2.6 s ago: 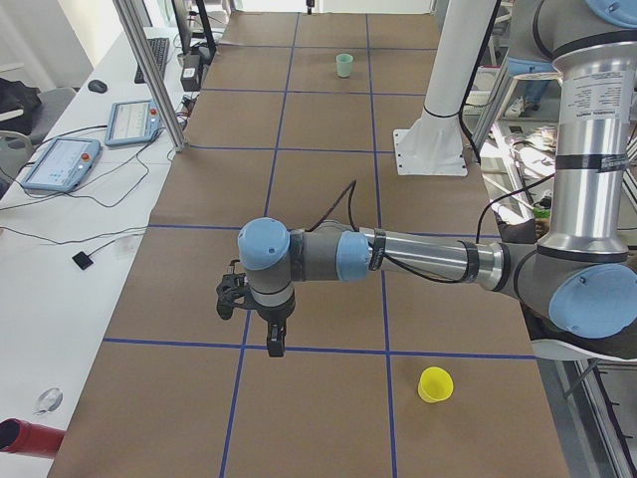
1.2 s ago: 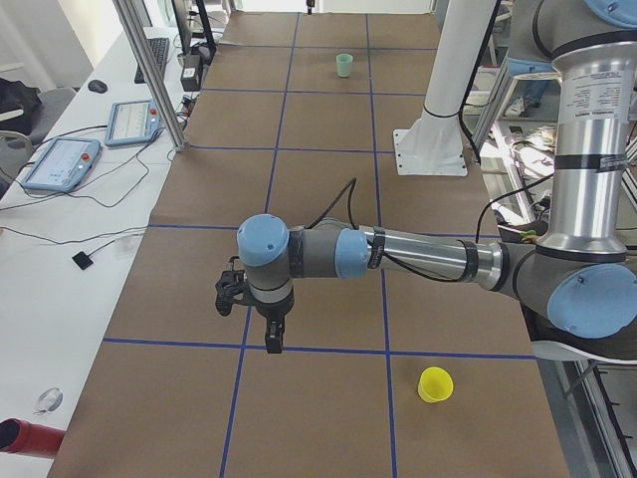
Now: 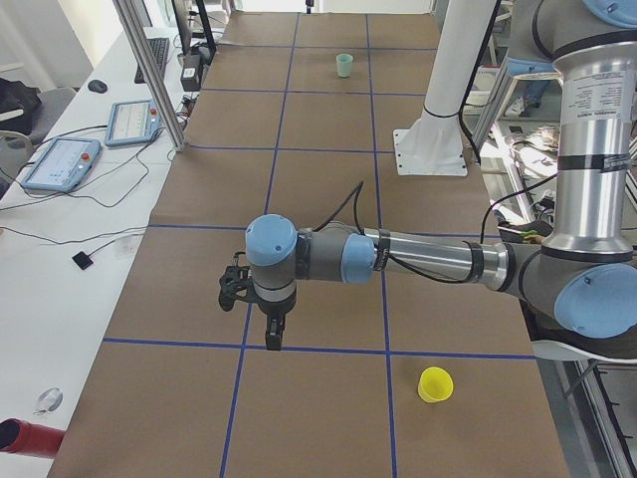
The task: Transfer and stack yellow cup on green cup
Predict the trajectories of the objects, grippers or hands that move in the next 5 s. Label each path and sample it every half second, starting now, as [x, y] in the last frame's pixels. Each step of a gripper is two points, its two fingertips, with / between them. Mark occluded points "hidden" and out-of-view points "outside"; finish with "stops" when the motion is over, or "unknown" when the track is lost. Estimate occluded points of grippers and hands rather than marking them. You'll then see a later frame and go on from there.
robot's left gripper: [277, 343]/[283, 306] [282, 339]/[286, 302] [284, 337]/[285, 300] [285, 313]/[274, 282] [292, 304]/[272, 283] [318, 308]/[290, 299] [363, 317]/[332, 320] [408, 341]/[377, 351] [425, 354]/[395, 365] [430, 363]/[401, 374] [437, 370]/[408, 383]
robot's right gripper: [309, 18]/[311, 12] [308, 18]/[311, 12] [309, 19]/[312, 13] [310, 20]/[312, 14] [310, 22]/[313, 16] [310, 26]/[312, 21] [309, 32]/[309, 27] stops

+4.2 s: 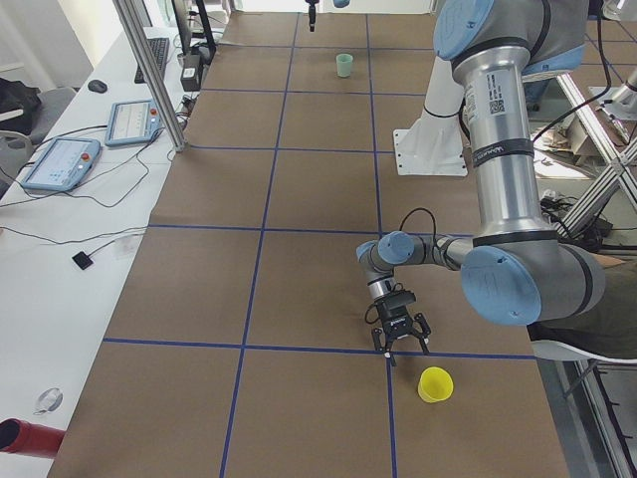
yellow cup: [435, 384] [435, 384] [435, 384] [435, 384] [437, 387] [439, 389] [435, 394] [403, 394] [331, 359] [273, 311] [255, 245]
robot's left gripper: [427, 357]/[397, 368] [433, 365]/[403, 378] [440, 374]/[411, 387] [444, 378]/[414, 391] [449, 386]/[420, 400] [450, 391]/[428, 402] [457, 405]/[433, 414] [422, 416]/[394, 417] [343, 377]/[320, 370] [277, 330]/[263, 320] [233, 265]/[230, 252]
robot's right gripper: [312, 36]/[311, 30] [313, 36]/[312, 30] [313, 35]/[312, 30] [313, 35]/[312, 30] [314, 35]/[313, 30] [316, 35]/[314, 30] [315, 35]/[314, 30] [314, 35]/[312, 30] [309, 38]/[306, 33] [305, 42]/[302, 36] [299, 43]/[296, 37]

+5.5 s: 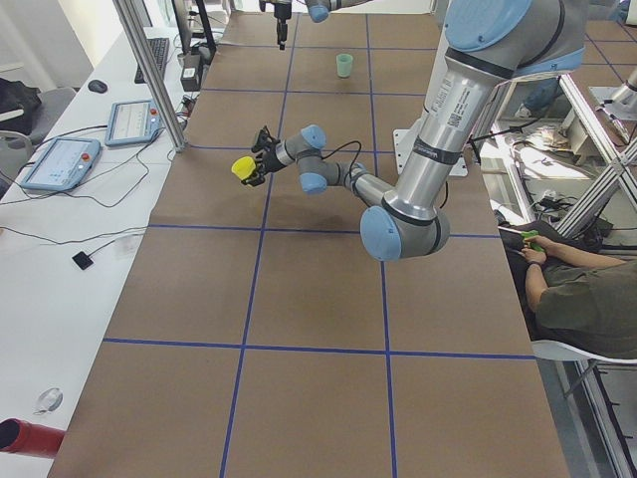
yellow cup: [245, 168] [263, 138] [274, 127] [285, 118] [291, 118] [298, 117] [303, 116] [304, 114] [305, 112] [306, 108] [305, 96]
robot's left gripper: [243, 184]/[247, 171] [261, 147]/[271, 137] [271, 133]/[283, 126] [284, 128]/[298, 123] [295, 127]/[309, 121] [297, 125]/[311, 120] [297, 121]/[311, 116] [298, 120]/[312, 114] [300, 119]/[314, 114] [300, 118]/[318, 111] [301, 115]/[320, 106]
robot's right gripper: [282, 53]/[280, 48] [275, 74]/[274, 69] [278, 87]/[278, 83] [289, 97]/[288, 93] [299, 103]/[297, 100] [306, 109]/[304, 106] [308, 111]/[305, 108] [307, 111]/[306, 109] [307, 111]/[306, 110] [308, 111]/[307, 110] [311, 106]/[311, 106]

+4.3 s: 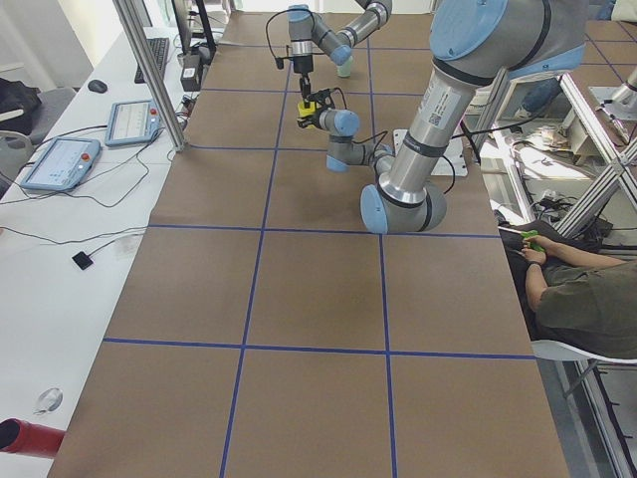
yellow cup: [307, 112] [305, 100] [304, 88] [303, 76] [315, 61] [326, 47] [334, 45] [339, 46] [341, 47] [344, 49] [344, 54]
robot's left gripper: [301, 118]/[316, 112] [301, 116]/[320, 108] [302, 113]/[321, 105] [298, 116]/[317, 107] [278, 131]/[294, 122] [243, 160]/[255, 149] [215, 182]/[226, 170] stops
robot's right gripper: [308, 111]/[307, 111] [310, 108]/[310, 107] [310, 100]/[310, 100] [302, 75]/[302, 75] [314, 55]/[314, 55] [331, 44]/[331, 43] [337, 42]/[338, 42] [340, 45]/[340, 44] [343, 46]/[343, 46] stops

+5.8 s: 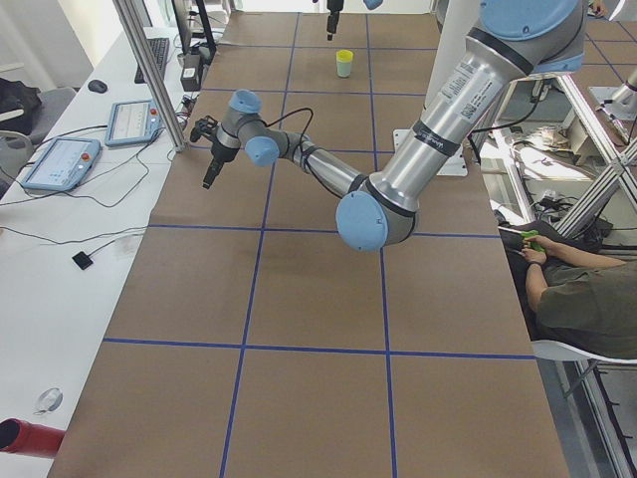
robot's left gripper: [205, 189]/[215, 172] [209, 217]/[223, 197] [231, 261]/[247, 234] [239, 289]/[253, 259] [235, 303]/[249, 272] [240, 290]/[254, 259] [241, 289]/[254, 258] [242, 288]/[255, 257] [242, 286]/[255, 255] stops
robot's right gripper: [324, 43]/[328, 36] [301, 39]/[304, 32] [293, 33]/[294, 25] [291, 34]/[293, 25] [291, 31]/[291, 22] [294, 30]/[294, 22] stops

